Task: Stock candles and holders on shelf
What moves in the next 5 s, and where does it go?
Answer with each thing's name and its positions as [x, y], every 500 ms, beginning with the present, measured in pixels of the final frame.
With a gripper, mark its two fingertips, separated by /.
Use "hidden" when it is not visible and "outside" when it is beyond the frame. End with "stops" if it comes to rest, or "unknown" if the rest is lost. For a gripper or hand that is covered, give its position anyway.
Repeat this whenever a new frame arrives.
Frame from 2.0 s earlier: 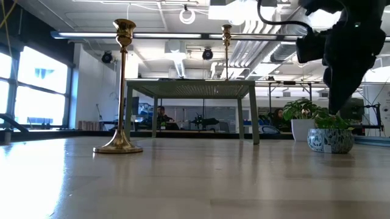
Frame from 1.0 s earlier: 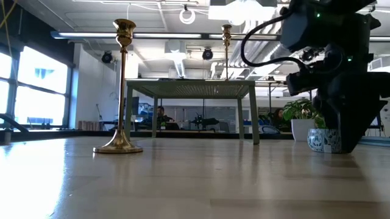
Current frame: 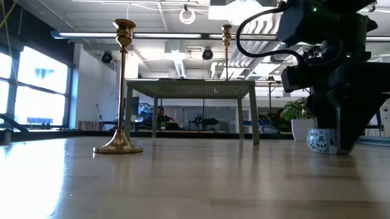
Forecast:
blue patterned candle bowl: [330, 142] [328, 142] [329, 142] [328, 141] [326, 138] [306, 105] [260, 34] [254, 24] [253, 24] [252, 22] [246, 15]
robot's right gripper: [341, 147]/[322, 148] [314, 138]/[300, 143] [321, 144]/[308, 144] [329, 148]/[318, 146] [325, 148]/[318, 146] [300, 107]/[292, 110] [257, 34]/[254, 44] [252, 24]/[250, 35] [251, 25]/[249, 35] [251, 25]/[249, 35] [252, 10]/[247, 29]

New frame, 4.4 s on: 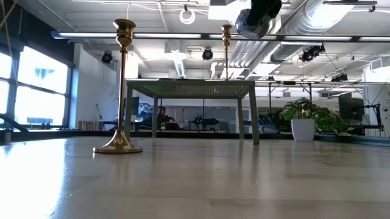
blue patterned candle bowl: [253, 24] [247, 16] [241, 9] [235, 1] [230, 0] [229, 0] [229, 0] hidden hidden hidden hidden
robot's left gripper: outside outside outside outside/[177, 12] outside outside outside outside outside outside outside
robot's right gripper: [251, 25]/[249, 35] [251, 11]/[246, 29] outside/[236, 20] outside/[228, 7] outside outside outside outside outside outside outside

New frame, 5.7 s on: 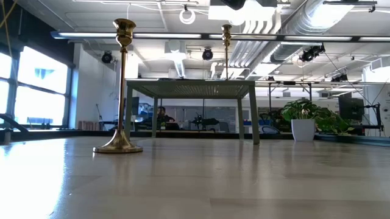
robot's left gripper: outside outside outside outside outside outside outside outside outside outside/[169, 0] [149, 36]/[146, 43]

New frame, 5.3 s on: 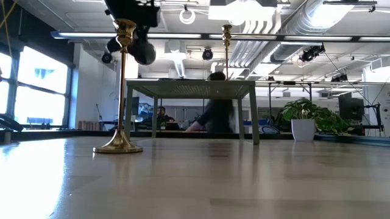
blue patterned candle bowl: [144, 53] [147, 60] [151, 66] [151, 66] [150, 66] [151, 68] [149, 71] [150, 73] stops
robot's left gripper: [151, 57]/[147, 63] [155, 71]/[151, 76] [156, 70]/[153, 75] [156, 69]/[153, 74] [156, 69]/[153, 74] [156, 71]/[153, 76] [155, 70]/[151, 77] [159, 69]/[152, 79] [167, 65]/[159, 76] [168, 35]/[161, 48] outside

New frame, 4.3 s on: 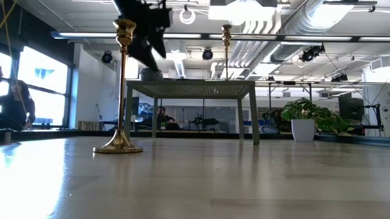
robot's left gripper: [167, 56]/[159, 69] outside/[162, 5] outside outside outside [130, 22]/[121, 4] [128, 28]/[119, 5] [134, 32]/[123, 14] [136, 42]/[124, 27] [122, 58]/[108, 52] [131, 58]/[119, 53]

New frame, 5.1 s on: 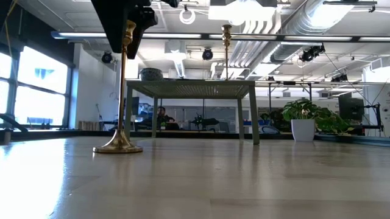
brass candlestick holder: [121, 87] [121, 87] [123, 86] [122, 75] [194, 38] [266, 1] [266, 1] [264, 4] [286, 4] hidden hidden
robot's left gripper: [131, 58]/[118, 53] [131, 58]/[118, 52] [129, 58]/[124, 55] [129, 47]/[124, 43] outside outside outside outside outside outside outside

